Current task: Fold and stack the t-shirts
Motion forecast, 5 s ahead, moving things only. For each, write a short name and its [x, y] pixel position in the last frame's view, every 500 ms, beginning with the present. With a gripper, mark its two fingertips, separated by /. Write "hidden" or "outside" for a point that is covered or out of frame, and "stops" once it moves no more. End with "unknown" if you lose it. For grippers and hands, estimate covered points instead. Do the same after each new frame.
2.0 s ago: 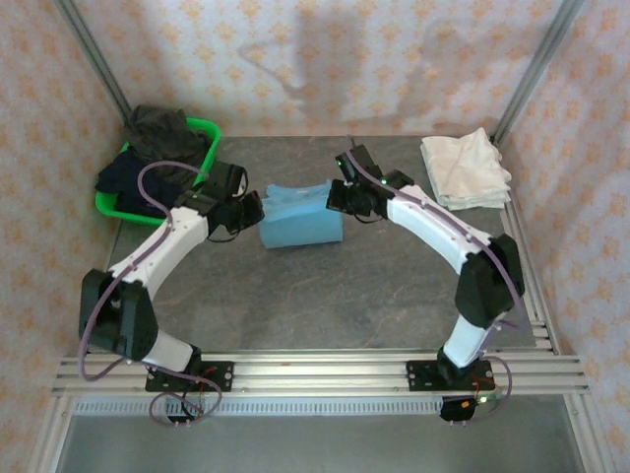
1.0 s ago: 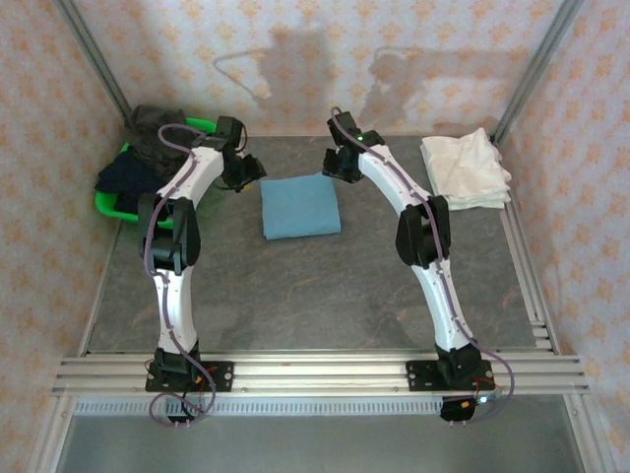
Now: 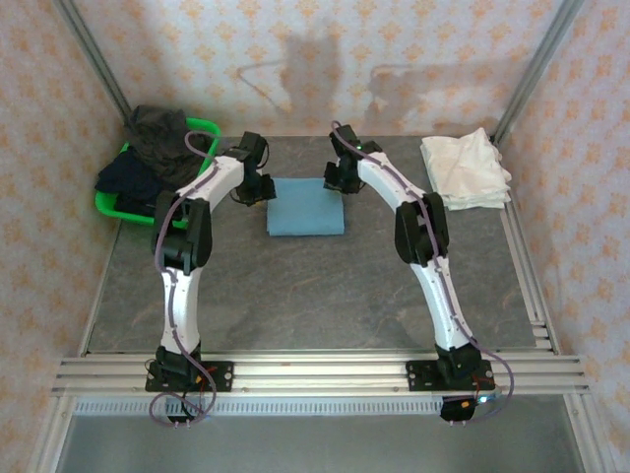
light blue t-shirt: [305, 207] [306, 209] [306, 210] [307, 211] [310, 215] [312, 240] [312, 283] [314, 285] [318, 286] [319, 280] [317, 280]
robot's left gripper: [260, 201]/[270, 198] [273, 233]/[277, 232] [265, 230]/[270, 228] [270, 218]/[277, 216] [271, 200]/[281, 197] [276, 187]/[286, 184] [251, 221]/[264, 218] [262, 308]/[279, 305] [270, 280]/[281, 278] [277, 262]/[288, 261] [276, 262]/[287, 261]
robot's right gripper: [329, 188]/[335, 189] [330, 218]/[335, 220] [328, 219]/[335, 221] [328, 228]/[337, 231] [320, 184]/[332, 186] [342, 242]/[352, 243] [338, 232]/[352, 233] [334, 259]/[348, 259] [348, 283]/[365, 286] [344, 274]/[363, 280] [333, 276]/[351, 280]

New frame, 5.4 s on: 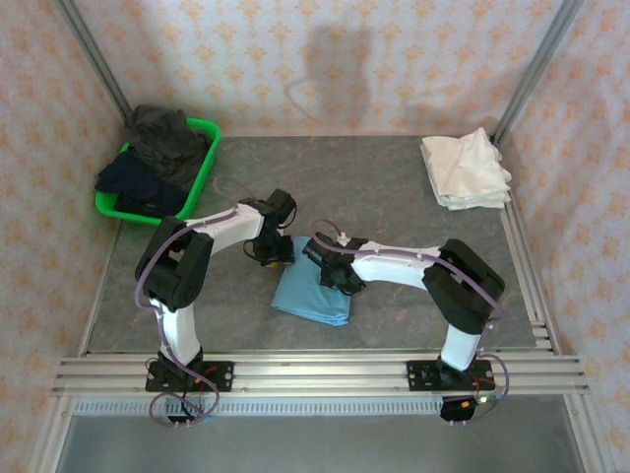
light blue t-shirt: [315, 281] [315, 281] [315, 282] [326, 276] [353, 252] [403, 206] [454, 159] [460, 151] [459, 156] [463, 158] [467, 161]
robot's left gripper: [276, 262]/[287, 261] [276, 262]/[286, 261] [276, 262]/[286, 261] [275, 262]/[285, 261] [255, 247]/[264, 244] [247, 244]/[256, 241] [246, 245]/[255, 243] stops
robot's right gripper: [332, 278]/[347, 281] [339, 278]/[360, 282] [338, 282]/[355, 286] [341, 279]/[341, 279] [373, 238]/[373, 238] [407, 186]/[408, 186] [469, 144]/[469, 144] [464, 140]/[464, 140] [474, 147]/[475, 147] [485, 145]/[488, 146] [496, 149]/[514, 156]

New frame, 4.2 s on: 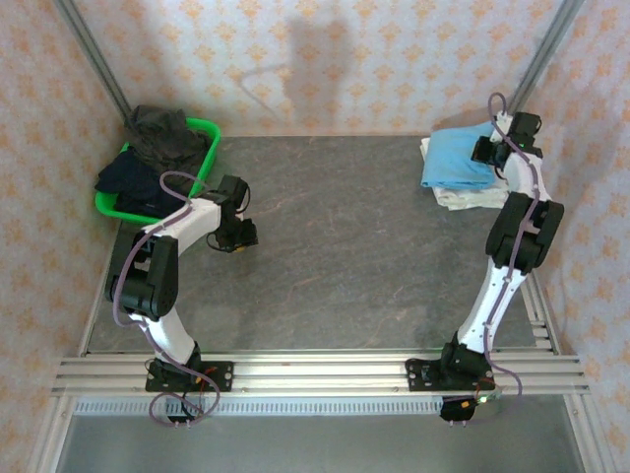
light blue t-shirt: [461, 157] [464, 159] [467, 161] [468, 161] [468, 161] [468, 163] [469, 166] [467, 170] stops
robot's left gripper: [242, 246]/[252, 244] [242, 246]/[252, 244] [242, 246]/[252, 244] [243, 246]/[252, 244] [243, 246]/[252, 243] [241, 245]/[251, 243] [242, 245]/[251, 243] [243, 246]/[252, 243] [242, 246]/[252, 243] [228, 227]/[250, 219] [174, 238]/[212, 232]
robot's right gripper: [477, 148]/[478, 149] [485, 144]/[498, 149] [478, 146]/[497, 153] [432, 147]/[451, 149] [429, 170]/[448, 170] [436, 175]/[439, 175] [454, 172]/[454, 172] [446, 193]/[450, 193] [442, 170]/[458, 171] [440, 178]/[468, 186] [429, 224]/[463, 234]

